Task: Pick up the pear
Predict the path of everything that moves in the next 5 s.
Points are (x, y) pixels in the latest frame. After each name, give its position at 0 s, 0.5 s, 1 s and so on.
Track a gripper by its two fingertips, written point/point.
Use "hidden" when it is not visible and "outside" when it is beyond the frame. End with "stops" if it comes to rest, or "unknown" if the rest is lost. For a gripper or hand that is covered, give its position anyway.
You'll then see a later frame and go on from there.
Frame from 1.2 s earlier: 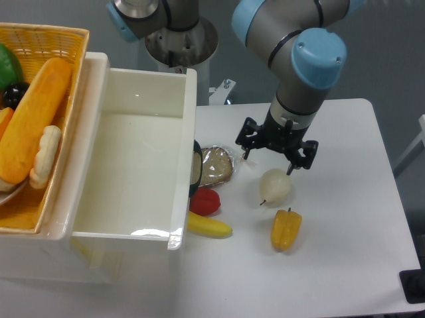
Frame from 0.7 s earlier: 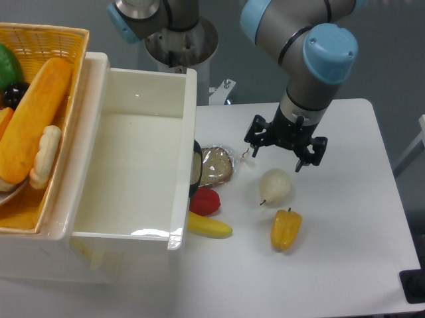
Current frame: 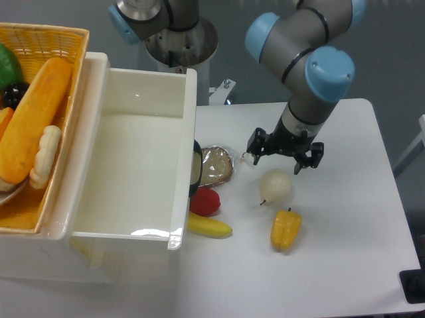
pale cream pear: (275, 185) (275, 185) (275, 185) (275, 185) (275, 185) (275, 185) (275, 185) (274, 186) (276, 187) (281, 182) (281, 175)
gripper: (294, 170)/(257, 161) (297, 177)/(262, 171) (303, 180)/(269, 168) (301, 187)/(270, 169) (295, 190)/(266, 171) (291, 190)/(263, 170) (290, 191)/(262, 171) (289, 193)/(263, 174) (283, 189)/(270, 180) (289, 184)/(277, 176) (291, 176)/(278, 168)

